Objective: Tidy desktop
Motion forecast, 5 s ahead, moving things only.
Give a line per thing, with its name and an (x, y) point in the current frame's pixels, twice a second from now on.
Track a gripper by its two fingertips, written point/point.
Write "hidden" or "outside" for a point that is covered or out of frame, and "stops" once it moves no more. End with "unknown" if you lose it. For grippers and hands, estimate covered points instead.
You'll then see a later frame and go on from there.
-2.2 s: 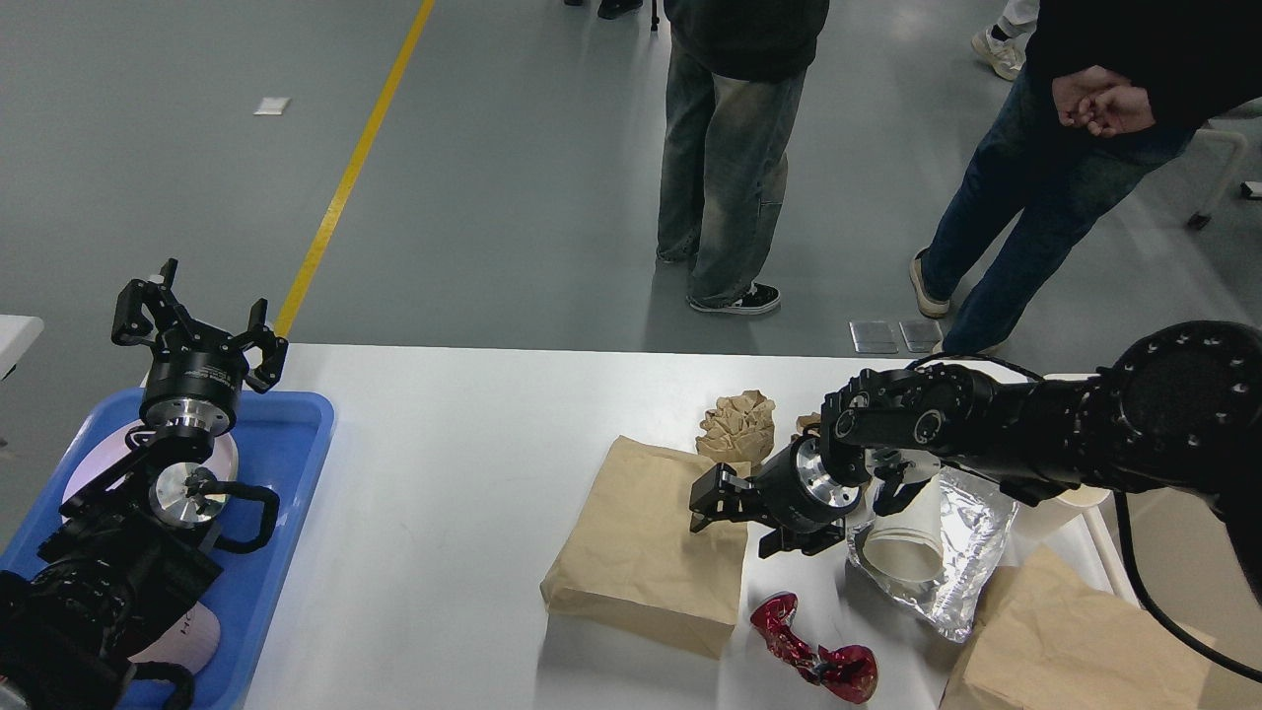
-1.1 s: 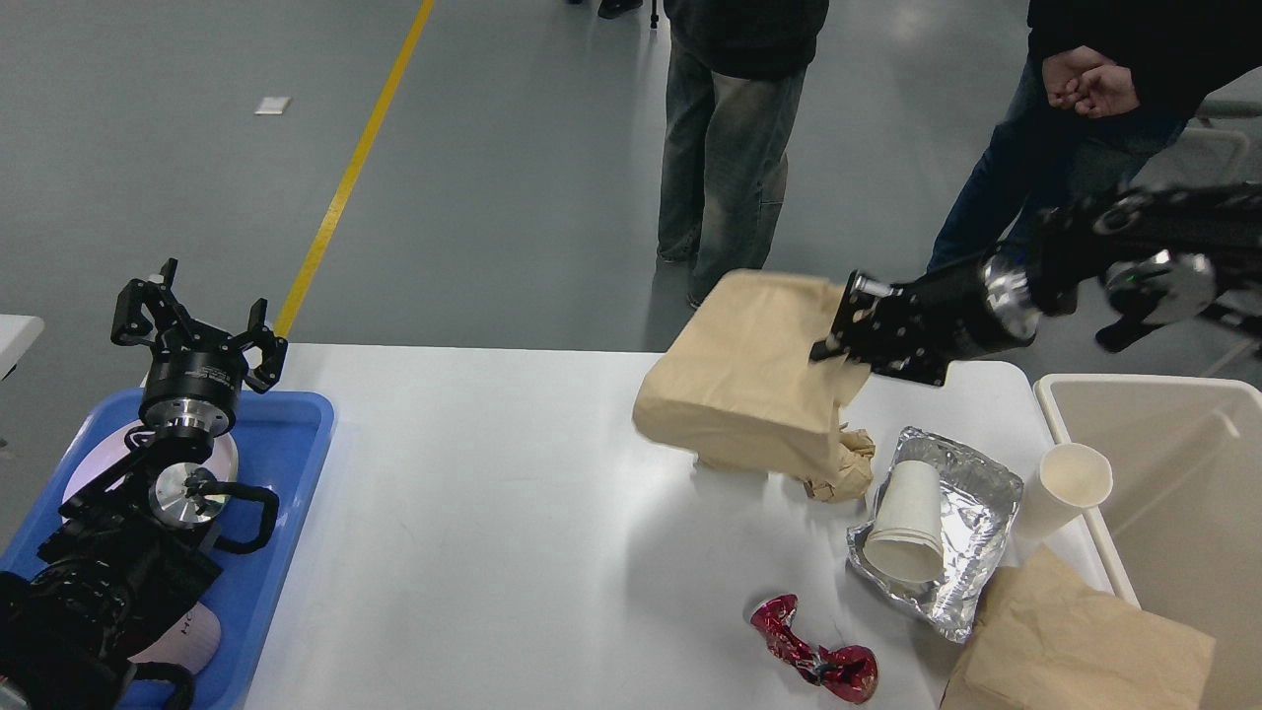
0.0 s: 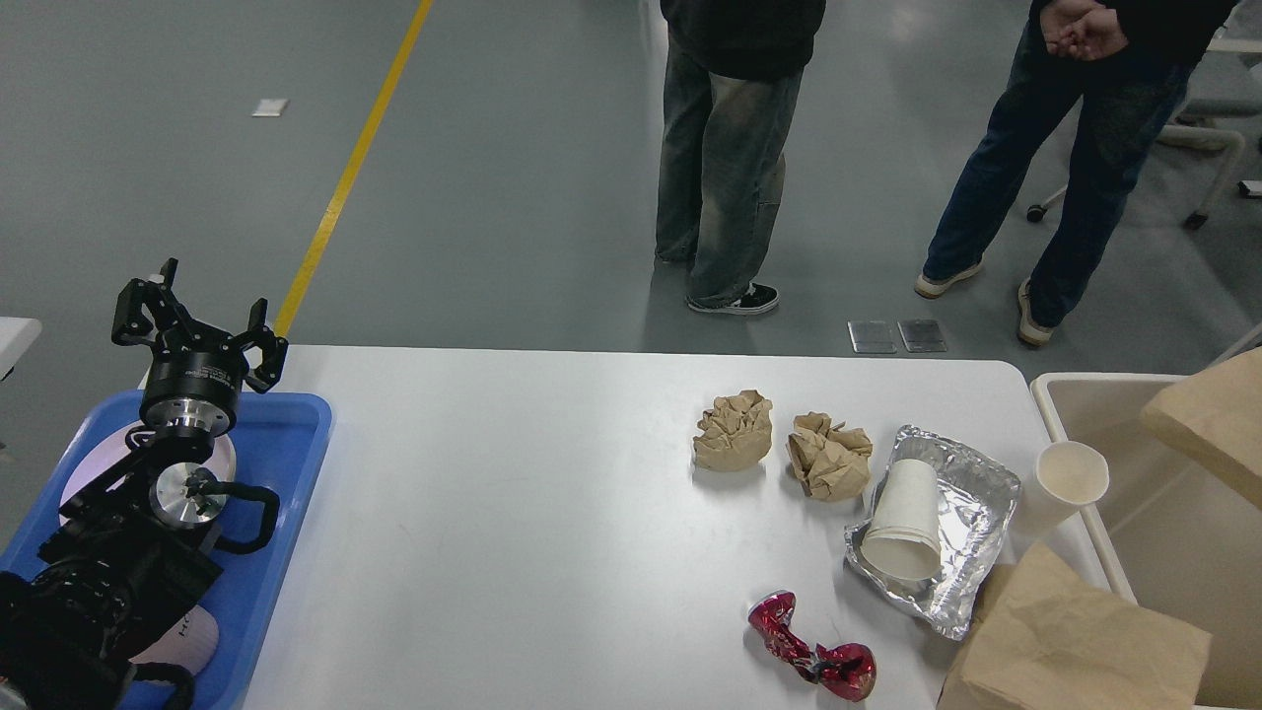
brown paper bag: (1250, 434) (1193, 553) (1193, 564) stops
white paper cup: (1063, 491) (1063, 491) (1063, 491) (1063, 491) (1063, 491) (1063, 491) (1059, 495) (1080, 426) (1150, 206) (1230, 322) (1250, 501)
robot's right gripper: outside (1224, 361)/outside (1004, 214)/(1095, 243) (978, 290)/(1076, 314) (1056, 439)/(1144, 477) (1101, 492)/(1144, 511) (1091, 515)/(1091, 515) (1116, 450)/(1116, 450) (1189, 214)/(1189, 214) outside outside

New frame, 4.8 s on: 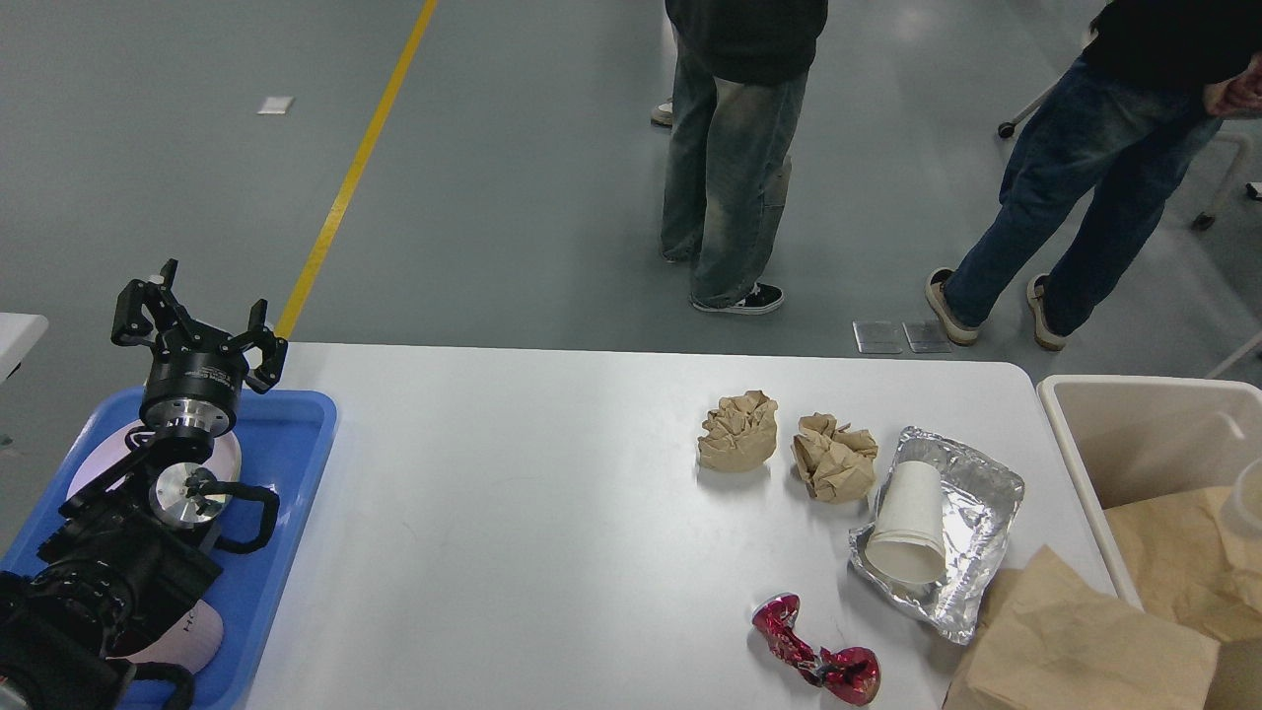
brown paper bag: (1075, 649) (1075, 649) (1075, 649) (1075, 649) (1071, 653) (1064, 661) (1071, 654) (1112, 625) (1117, 373) (1209, 336) (1224, 483)
robot's right gripper: outside (1258, 455)/outside (1098, 358)/(1189, 408) (1014, 452)/(1111, 493) (989, 592)/(1083, 629) (957, 622)/(1035, 656) (1000, 647)/(1000, 647) (1079, 602)/(1079, 602) (1131, 329)/(1131, 329) (1229, 274)/(1229, 274) outside

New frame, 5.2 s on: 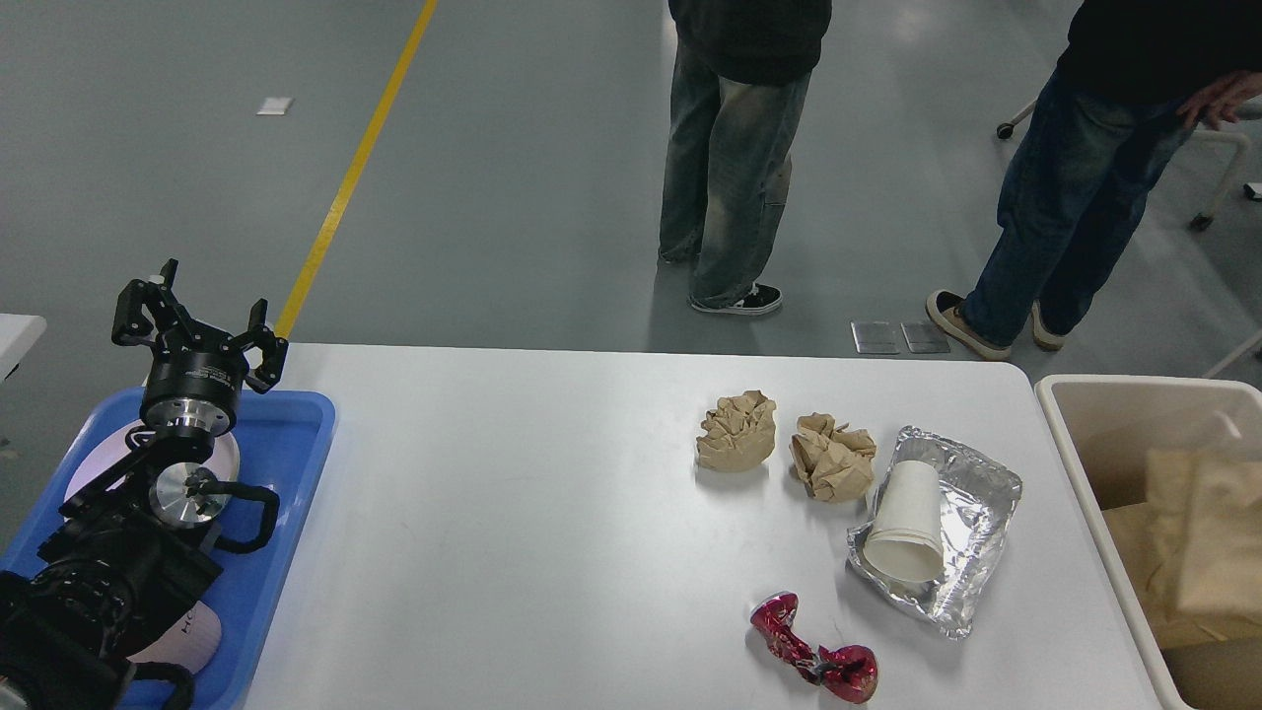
brown paper bag: (1211, 536) (1197, 572) stops
aluminium foil tray: (937, 531) (937, 531) (937, 531) (937, 531) (937, 531) (937, 531) (959, 540) (1007, 446) (1117, 261) (1235, 373) (1195, 591)
stacked white paper cups: (907, 523) (907, 523) (907, 523) (907, 523) (907, 523) (907, 523) (937, 534) (977, 442) (1082, 264) (1227, 399) (1160, 607)
robot's right gripper: outside (1176, 282)/(1252, 339) (1047, 318)/(1164, 340) (985, 479)/(1070, 519) (971, 533)/(1046, 578) (1010, 555)/(1011, 556) (1011, 576)/(1011, 576) (1070, 467)/(1070, 467) (1162, 250)/(1162, 250) outside outside

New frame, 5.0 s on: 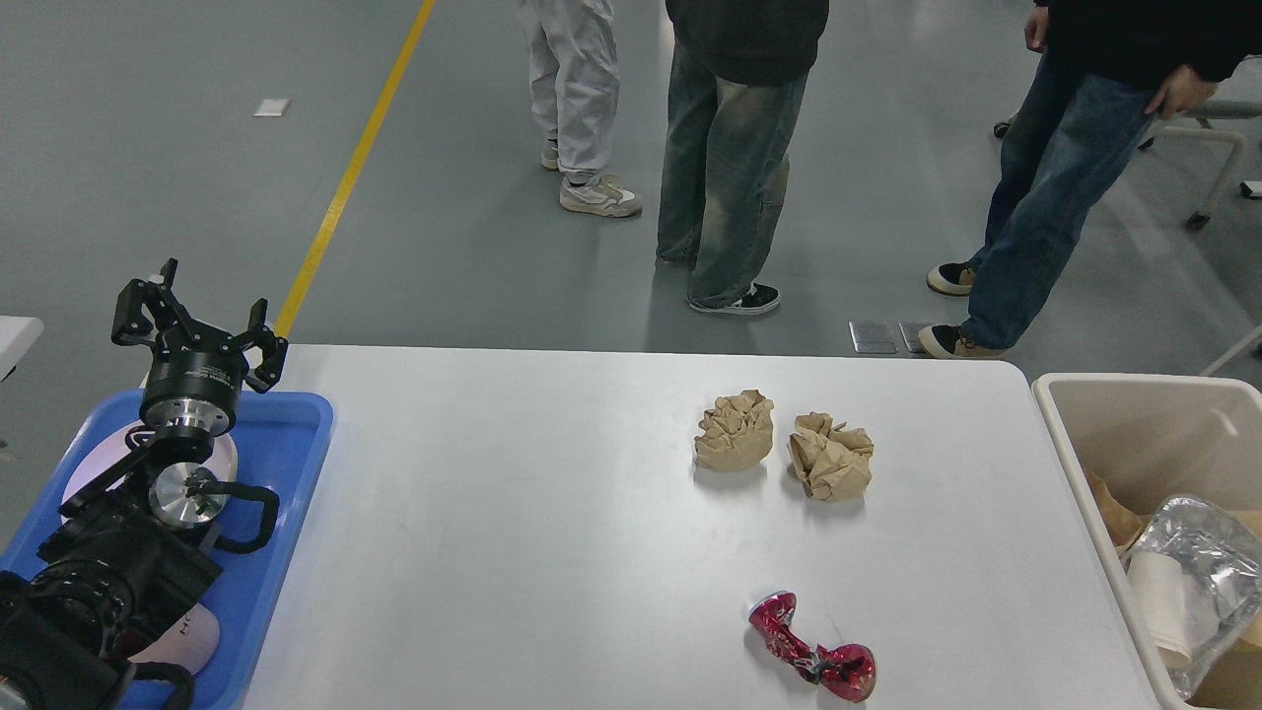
stacked white paper cups: (1159, 607) (1156, 634) (1155, 635) (1155, 635) (1155, 635) hidden hidden hidden (1155, 635) stops
crumpled brown paper ball: (735, 432) (735, 432) (735, 432) (735, 432) (735, 432) (735, 432) (727, 430) (714, 433) (768, 313) (937, 191) (1180, 365)
robot's right gripper: outside (1102, 305)/(1185, 346) (821, 214)/(917, 239) (730, 378)/(810, 402) (708, 441)/(774, 471) (719, 408)/(774, 449) (726, 428)/(737, 436) (730, 449)/(730, 449) (789, 328)/(789, 328) (967, 172)/(967, 172) (1246, 395)/outside

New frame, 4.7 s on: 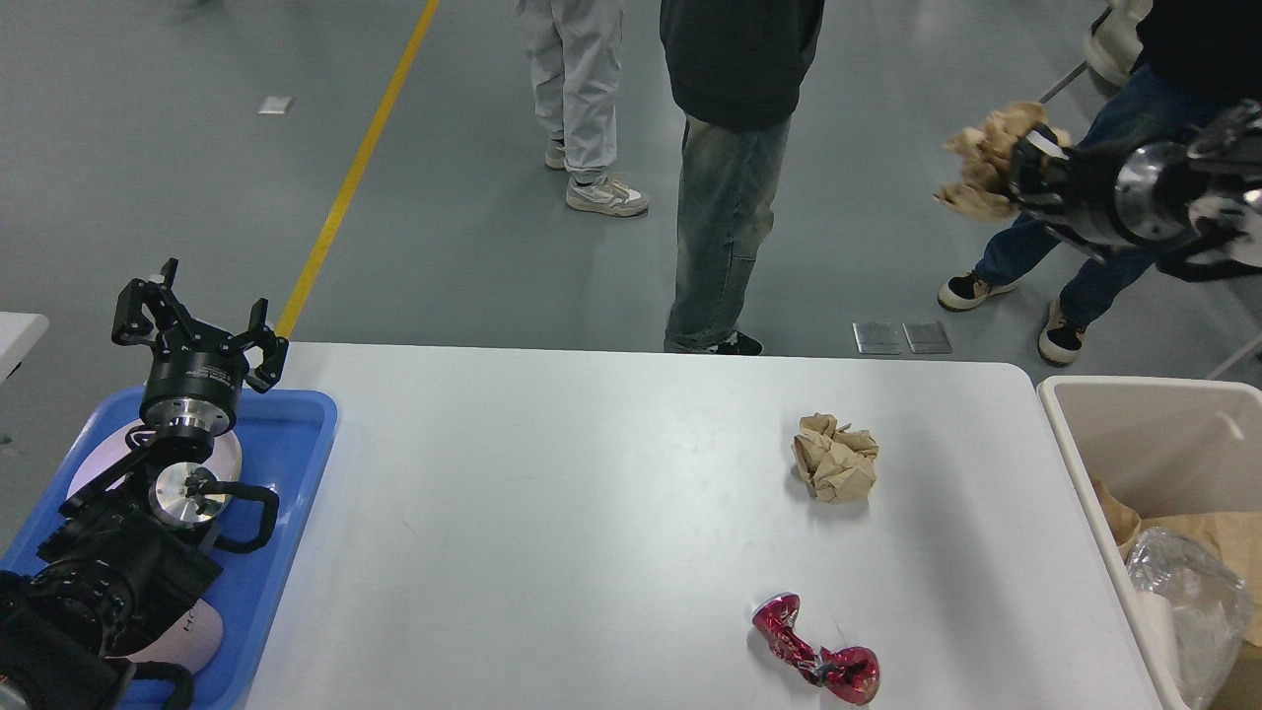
crumpled brown paper ball: (1000, 162) (1257, 454) (1119, 534) (1114, 525) (1114, 525) (1114, 525) hidden hidden (1114, 525) stops
crumpled brown paper ball: (832, 458) (832, 458) (832, 458) (832, 458) (832, 458) (830, 457) (824, 456) (835, 427) (892, 261) (1089, 281) (1236, 464)
robot's right gripper: (1075, 236)/(1075, 236) outside (1210, 435)/outside (930, 288)/(1019, 326) (819, 393)/(907, 415) (813, 445)/(883, 477) (814, 454)/(857, 476) (827, 487)/(827, 487) (881, 291)/(881, 291) (1117, 329)/(1152, 362) (1220, 483)/outside

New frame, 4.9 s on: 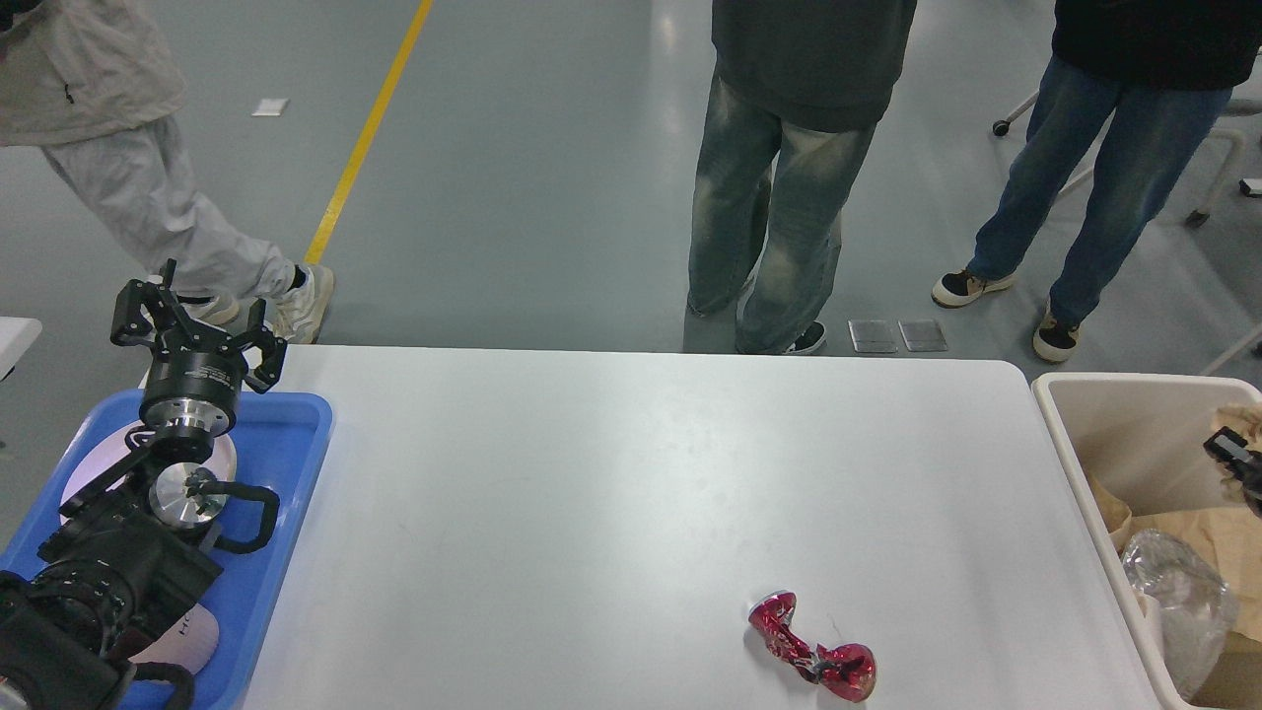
crumpled brown paper ball: (1250, 450) (1179, 521) (1142, 562) (1142, 562) (1142, 562) (1142, 562) hidden hidden hidden (1142, 562) (1142, 562)
crushed red can: (812, 649) (812, 649) (812, 649) (812, 649) (812, 649) (813, 649) (813, 651) (814, 653) (827, 663) (846, 533) (988, 358)
robot's right gripper: (1223, 473)/outside (1190, 469)/outside (931, 304)/(1009, 334) (753, 338)/(845, 357) (779, 457)/(879, 470) (777, 638)/(871, 637) (763, 659)/(838, 632) (779, 667)/(835, 646) (805, 639)/(805, 639) (824, 504)/(824, 504) (987, 246)/(987, 246)

